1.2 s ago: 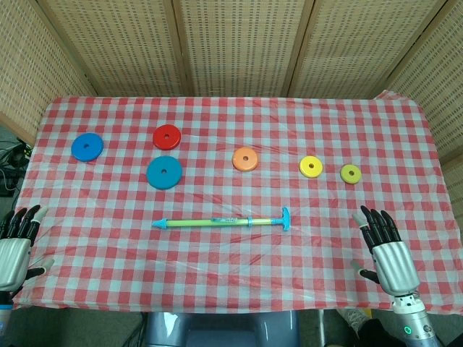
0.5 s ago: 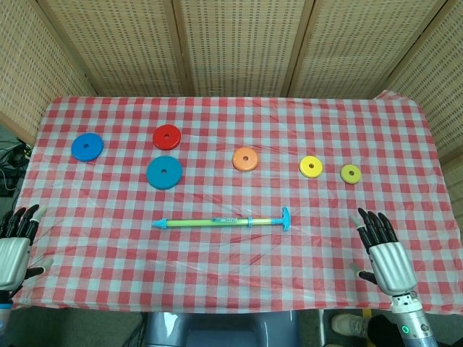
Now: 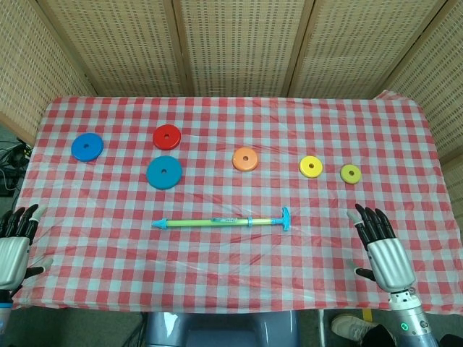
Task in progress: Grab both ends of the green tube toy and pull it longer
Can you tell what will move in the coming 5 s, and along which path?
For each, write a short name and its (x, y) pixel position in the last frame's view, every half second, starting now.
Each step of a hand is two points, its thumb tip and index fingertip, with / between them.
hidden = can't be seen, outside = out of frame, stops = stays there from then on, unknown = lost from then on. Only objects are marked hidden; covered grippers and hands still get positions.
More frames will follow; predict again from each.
green tube toy with blue ends: (223, 222) (223, 222) (223, 222) (223, 222) (223, 222) (225, 225) (226, 223) (222, 198) (218, 186) (215, 183) (214, 184)
left robot hand: (52, 259)/(46, 206) (56, 259)/(49, 205) (61, 260)/(56, 206) (59, 257)/(53, 205) (59, 257)/(53, 205) (59, 258)/(54, 205) (61, 257)/(56, 204) (72, 242)/(68, 193) (97, 213)/(94, 176) (122, 194)/(122, 168) (138, 190)/(139, 168)
right robot hand: (347, 261)/(347, 212) (318, 239)/(313, 191) (275, 240)/(271, 219) (270, 231)/(267, 216) (275, 228)/(271, 216) (281, 227)/(277, 215) (285, 218)/(281, 205) (284, 200)/(281, 186) (279, 191)/(277, 176) stops

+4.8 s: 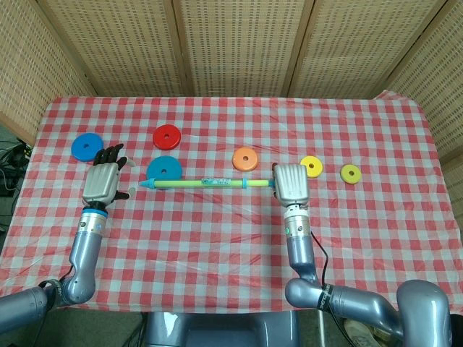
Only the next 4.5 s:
green tube toy with blue ends: (214, 184) (213, 186) (213, 183) (214, 183) (214, 183) (212, 183) (216, 187) (225, 190) (236, 193) (235, 191)
left robot hand: (134, 189)/(135, 165) (144, 192)/(146, 172) (147, 189)/(152, 171) (154, 188)/(155, 175) (150, 191)/(150, 179) (123, 197)/(124, 184) (109, 200)/(109, 188) (112, 206)/(111, 179) (103, 224)/(101, 175) (78, 248)/(76, 197)
right robot hand: (276, 190)/(274, 175) (276, 192)/(273, 176) (276, 193)/(273, 178) (277, 193)/(275, 178) (284, 189)/(282, 174) (303, 182)/(302, 168) (326, 184)/(326, 169) (333, 190)/(336, 166) (343, 203)/(350, 163) (350, 223)/(356, 177)

